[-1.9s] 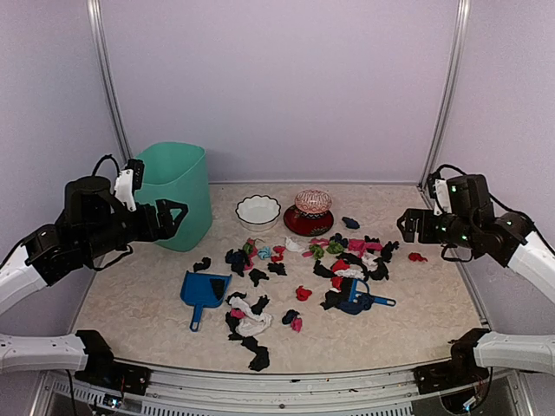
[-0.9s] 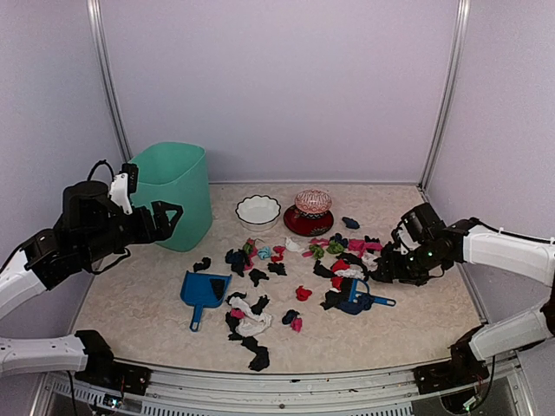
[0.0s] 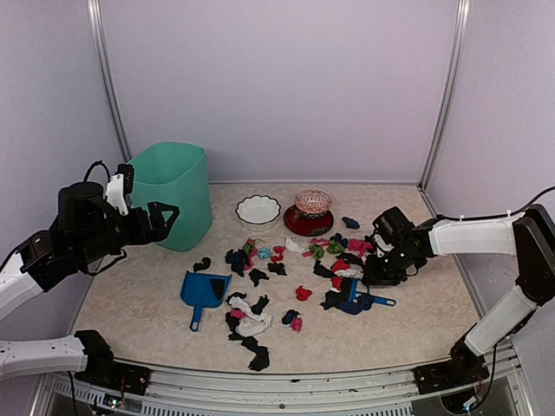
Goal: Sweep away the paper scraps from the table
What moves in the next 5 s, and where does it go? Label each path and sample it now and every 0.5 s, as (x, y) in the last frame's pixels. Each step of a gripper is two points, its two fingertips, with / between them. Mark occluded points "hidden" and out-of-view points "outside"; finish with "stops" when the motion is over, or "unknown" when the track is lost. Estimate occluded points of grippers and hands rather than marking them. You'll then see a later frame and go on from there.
blue hand brush: (363, 294) (363, 294) (362, 292) (364, 277) (365, 259) (358, 246) (355, 234) (343, 232) (327, 234) (312, 236) (298, 239)
long navy scrap: (355, 305) (355, 305) (351, 303) (350, 290) (350, 278) (340, 292) (336, 297) stops
robot's left gripper: (147, 214)/(177, 210) (145, 213)/(174, 209) (142, 214)/(172, 209) (142, 213)/(172, 209) (143, 210)/(172, 207) (143, 210)/(173, 206) (149, 209)/(178, 205) (176, 208)/(200, 205) (208, 212)/(227, 206) (236, 225)/(255, 215) (255, 238)/(275, 228)
robot's right gripper: (363, 281)/(374, 282) (361, 285)/(369, 284) (364, 286)/(364, 286) (369, 264)/(369, 264) (374, 236)/(374, 236) (371, 217)/(371, 217) (368, 219)/(368, 219) (346, 230)/(346, 230) (332, 217)/(332, 217) (320, 221)/(320, 221) (304, 218)/(304, 218)

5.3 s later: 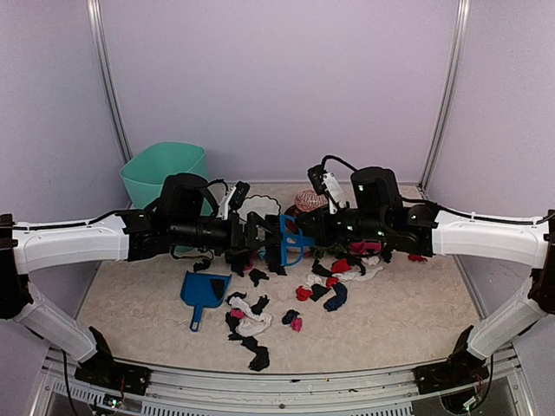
blue hand brush: (290, 240) (285, 239) (282, 240) (278, 242) (262, 236) (256, 225) (257, 216) stops
robot's left gripper: (260, 245)/(281, 237) (270, 244)/(283, 239) (278, 241)/(279, 241) (275, 243)/(276, 243) (252, 239)/(254, 239) (250, 227)/(251, 227) (254, 217)/(254, 217) stops
robot's right gripper: (296, 223)/(296, 223) (290, 221)/(290, 221) (288, 222)/(288, 222) (290, 228)/(308, 222) (317, 238)/(337, 233) (309, 238)/(317, 237) (298, 210)/(297, 213) (288, 204)/(286, 207) (285, 206)/(283, 208) (280, 208)/(278, 210) (280, 206)/(279, 207)

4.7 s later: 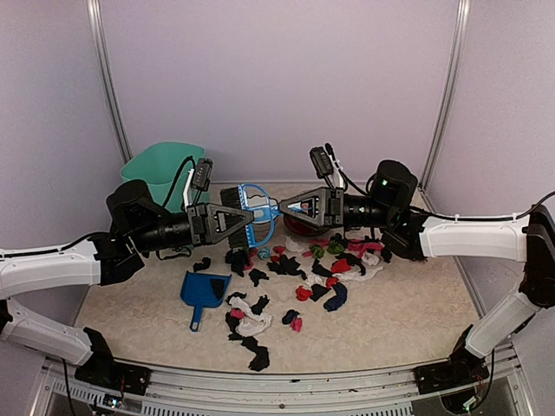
blue hand brush: (256, 215) (255, 215) (255, 215) (255, 216) (270, 209) (301, 215) (320, 230) (322, 234) (323, 235) stops
robot's left gripper: (252, 216)/(252, 216) (251, 217)/(251, 217) (251, 216)/(251, 216) (250, 215)/(250, 215) (242, 215)/(249, 211) (211, 243)/(231, 236) (179, 290)/(208, 280) (175, 309)/(204, 304) (188, 312)/(212, 314) (194, 311)/(212, 312) (197, 313)/(205, 314)
robot's right gripper: (280, 208)/(278, 209) (280, 205)/(279, 206) (280, 205)/(279, 206) (279, 207)/(278, 208) (289, 203)/(289, 204) (325, 205)/(325, 205) (333, 222)/(334, 222) (333, 226)/(334, 226) (333, 227)/(334, 226) (333, 231)/(334, 231) (333, 231)/(334, 231)

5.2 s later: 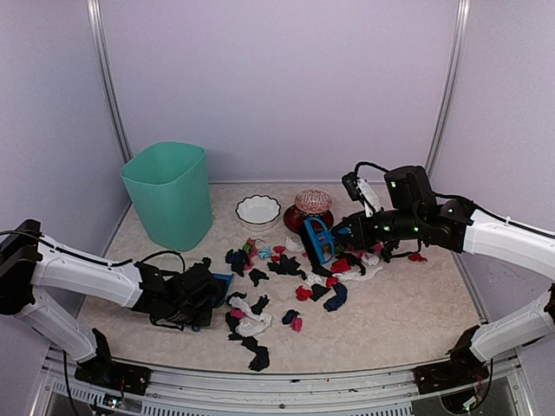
blue hand brush: (324, 239) (317, 239) (277, 233) (246, 257) (267, 248) (277, 261) (262, 324) (250, 337) (263, 310) (281, 275) (298, 249)
blue dustpan: (206, 293) (214, 281) (224, 260) (235, 274) (230, 281) (219, 275) (199, 253) (188, 240) (188, 237) (191, 237) (205, 261)
long white scrap: (251, 318) (251, 318) (251, 318) (251, 318) (251, 318) (251, 318) (251, 318) (251, 318) hidden hidden (283, 272)
long black scrap: (256, 354) (256, 354) (256, 354) (256, 354) (256, 354) (256, 354) (256, 354) (256, 354) (267, 332) (281, 305) (284, 299)
robot's left gripper: (199, 313)/(205, 313) (203, 301)/(209, 302) (208, 283)/(214, 285) (214, 295)/(220, 298) (210, 299)/(216, 302) (199, 296)/(205, 299) (181, 276)/(187, 278) (173, 266)/(180, 267) (171, 261)/(178, 262) (179, 264)/(185, 265) (187, 280)/(193, 282)
robot's right gripper: (333, 232)/(334, 231) (327, 232)/(328, 231) (291, 225)/(292, 224) (254, 242)/(255, 242) (273, 243)/(274, 243) (290, 244)/(291, 244) (274, 314)/(274, 313) (253, 323)/(253, 322) (267, 298)/(268, 297) (290, 262)/(290, 262) (305, 236)/(306, 235)

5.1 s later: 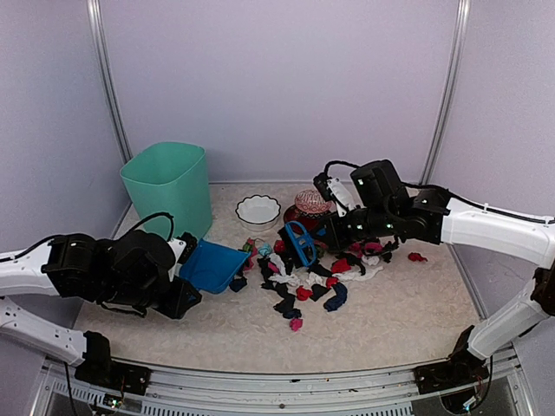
blue hand brush: (303, 243) (314, 249) (322, 253) (324, 254) (326, 253) (329, 253) (332, 254) (335, 257) stops
blue dustpan: (210, 269) (233, 315) (243, 326) (258, 319) (268, 312) stops
small navy scrap: (292, 314) (292, 314) (292, 314) (301, 313) (307, 312) stops
robot's left gripper: (193, 296)/(199, 298) (210, 341)/(216, 344) (220, 345)/(226, 348) (237, 336)/(242, 339) (240, 321)/(258, 334) (228, 312)/(258, 334) (214, 312)/(241, 335) (235, 316)/(260, 340) (240, 317)/(259, 335) (244, 319)/(258, 332) (244, 322)/(253, 331)
robot's right gripper: (313, 233)/(314, 232) (325, 240)/(327, 239) (332, 244)/(333, 244) (335, 245)/(336, 245) (337, 244)/(339, 243) (339, 243)/(340, 243) (343, 244)/(344, 244) (345, 248)/(346, 248) stops

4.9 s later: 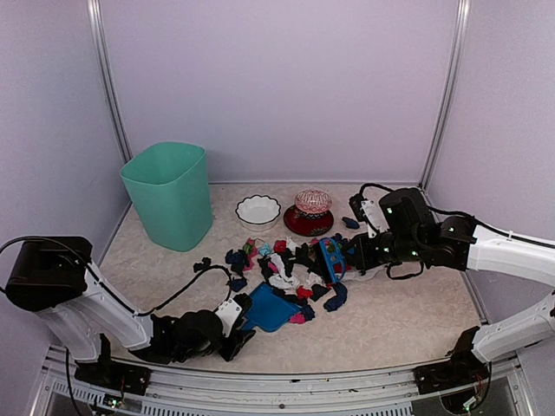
blue hand brush: (334, 259) (334, 259) (334, 259) (331, 253) (310, 236) (271, 225) (218, 229) (209, 250) (240, 257) (271, 264) (290, 269)
blue dustpan: (268, 312) (268, 312) (270, 310) (264, 300) (230, 226) (220, 195) (220, 190) (210, 189) (220, 196) (230, 203) (236, 205)
long white scrap: (281, 273) (281, 273) (284, 273) (285, 274) (285, 275) (285, 275) (285, 275) (286, 275) (292, 277) (298, 279) (305, 280)
small navy scrap: (307, 312) (310, 315) (314, 321) stops
small black scrap: (202, 264) (202, 264) (202, 264) (202, 264) hidden (202, 264) (202, 264) (204, 265) (231, 271) (259, 277) (277, 283)
robot's left gripper: (243, 322)/(254, 332) (246, 324)/(252, 330) (247, 326)/(251, 330) (241, 317)/(245, 321) (209, 251)/(215, 253) (198, 218)/(204, 220) (199, 214)/(204, 216) (185, 215)/(190, 217) (187, 218)/(192, 220) (202, 226)/(208, 228) (215, 228)/(220, 232)
robot's right gripper: (344, 250)/(345, 250) (344, 250)/(345, 250) (344, 251)/(345, 250) (343, 244)/(344, 244) (322, 227)/(323, 227) (283, 218)/(284, 218) (230, 220)/(231, 221) (217, 244)/(218, 245) (235, 256)/(236, 256) (279, 256)/(280, 256) (325, 268)/(326, 268)

